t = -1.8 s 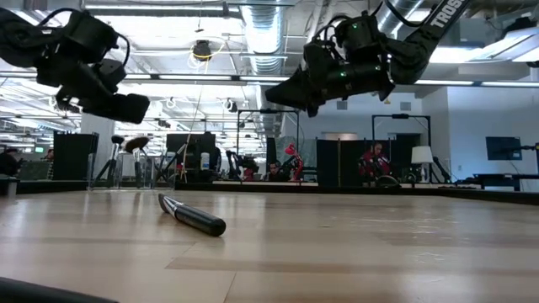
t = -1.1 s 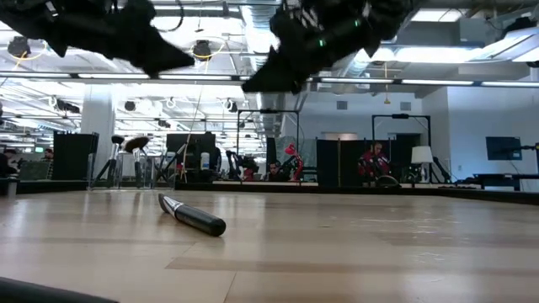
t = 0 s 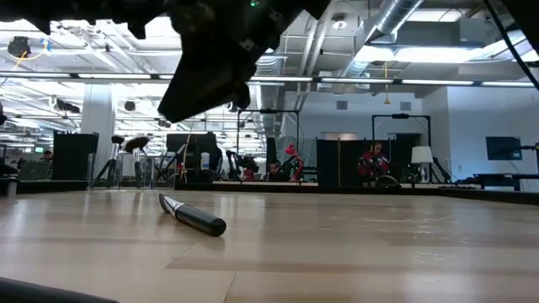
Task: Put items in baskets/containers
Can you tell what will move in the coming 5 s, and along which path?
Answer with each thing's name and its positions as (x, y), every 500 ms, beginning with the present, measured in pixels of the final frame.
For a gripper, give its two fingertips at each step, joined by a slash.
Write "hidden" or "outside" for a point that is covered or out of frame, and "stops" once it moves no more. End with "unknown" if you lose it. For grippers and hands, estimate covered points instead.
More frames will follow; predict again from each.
thick black makeup brush: (192, 215) (192, 215) (192, 215) (192, 215) (192, 215) (192, 215) (198, 215) (225, 204) (251, 133) (259, 87) (285, 66)
robot's left gripper: (175, 1)/outside (183, 16)/(179, 8) (164, 66)/(166, 60) (163, 82)/(164, 73) (168, 128)/(155, 123) (182, 182)/(145, 181) (175, 205)/(148, 207) (187, 207)/(185, 208) (218, 135)/(216, 136) (233, 72)/(232, 73) (267, 46)/(266, 48)
robot's right gripper: (168, 115)/(173, 120) (230, 149)/(232, 149) (298, 133)/(299, 133) (324, 159)/(324, 159) (331, 159)/(330, 159) (353, 161)/(352, 161) (360, 158)/(359, 158) (353, 159)/(352, 158) (320, 118)/(318, 124) (278, 48)/(277, 70) (279, 52)/(278, 78)

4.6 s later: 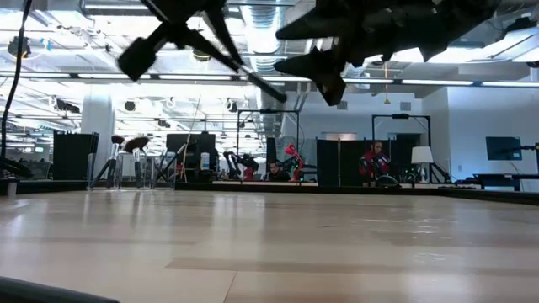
thick black makeup brush: (259, 82) (291, 62) (297, 65) (296, 44) (298, 24) (300, 8) (301, 11) (301, 13) (302, 17) (302, 19) (277, 37)
robot's left gripper: (240, 67)/(239, 69) (273, 40)/(271, 42) (276, 35)/(274, 37) (274, 21)/(273, 28) outside outside outside (297, 8)/outside (296, 9)/(301, 0) (298, 1)/outside (295, 13)/(296, 12)
robot's right gripper: (276, 40)/(275, 67) (279, 54)/(278, 77) (279, 64)/(278, 67) (280, 48)/(279, 51) (288, 22)/(288, 24) (287, 10)/(287, 13) (287, 16)/(287, 19) (287, 18)/(287, 20) (288, 20)/(288, 23) (288, 20)/(288, 24) (290, 36)/(290, 40)

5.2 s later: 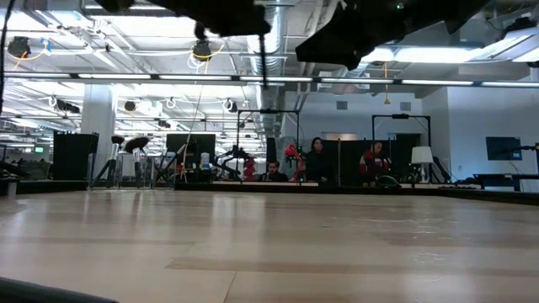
thick black makeup brush: (262, 47) (181, 71) (135, 86) (120, 97) (116, 108) (112, 122) (107, 135) (109, 143) (110, 150) (107, 156) (105, 160)
robot's left gripper: (270, 28)/(271, 27) (178, 65)/(179, 65) (140, 78)/(142, 79) (127, 83)/(129, 83) (122, 97)/(125, 98) (117, 111)/(120, 112) (113, 122)/(115, 123) (113, 128)/(117, 128) (119, 134)/(122, 135) (121, 136)/(126, 136) (124, 133)/(134, 133)
robot's right gripper: (295, 56)/(296, 60) (303, 77)/(305, 82) stops

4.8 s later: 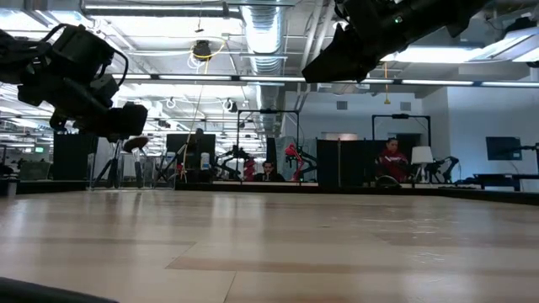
robot's left gripper: (119, 136)/(128, 136) (157, 113)/(163, 111) (176, 68)/(177, 62) (189, 39)/(190, 31) (146, 66)/(145, 56) (39, 121)/(46, 119) outside outside outside outside outside
robot's right gripper: (303, 76)/(305, 80) (303, 76)/(305, 80) (297, 65)/(300, 70) (294, 56)/(297, 63) (291, 54)/(295, 60) (291, 58)/(296, 65) (304, 89)/(306, 93) (319, 82)/(314, 87) (337, 84)/(330, 87) (338, 85)/(331, 88) (341, 92)/(333, 94)

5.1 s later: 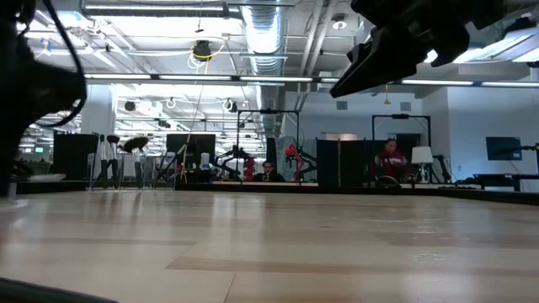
slim light-tipped makeup brush: (12, 179) (140, 116) (190, 107) (207, 93) (185, 109) (168, 120) (162, 122) (165, 133) (166, 144) (167, 152) (169, 157)
robot's left gripper: outside (146, 111)/(147, 110) (194, 97)/(194, 96) (210, 87)/(211, 87) (187, 109)/(187, 109) (170, 116)/(170, 116) (161, 113)/(162, 113) (167, 125)/(168, 125) (167, 141)/(167, 141) (168, 144)/(171, 144) (170, 138)/(175, 138)
robot's right gripper: (338, 93)/(332, 95) (317, 81)/(312, 87) (318, 88)/(314, 93) (314, 80)/(310, 85) (292, 72)/(291, 77) (276, 90)/(274, 95) (277, 91)/(276, 95) (276, 91)/(274, 96) (277, 96)/(275, 100) stops

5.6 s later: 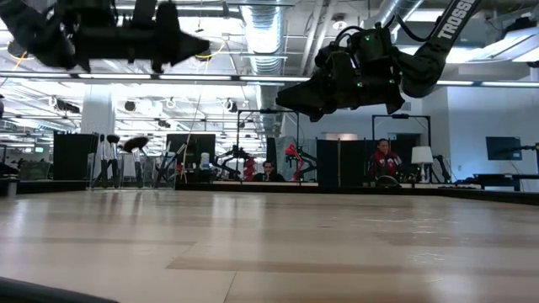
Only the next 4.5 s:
fine-tipped black makeup brush: (46, 293) (46, 293) (46, 293) (46, 293) (46, 293) (54, 277) (67, 263) (72, 262) (81, 260) (96, 256)
robot's left gripper: (206, 49)/(208, 46) (229, 30)/(230, 27) (235, 4)/outside (206, 46)/(202, 34) outside outside (51, 136)/(25, 133) (58, 174)/(28, 175) (68, 217)/(17, 226) (60, 266)/(25, 278)
robot's right gripper: (277, 96)/(275, 101) (284, 85)/(281, 91) (306, 58)/(303, 64) (318, 63)/(314, 69) (323, 67)/(317, 75) (324, 62)/(318, 70) stops

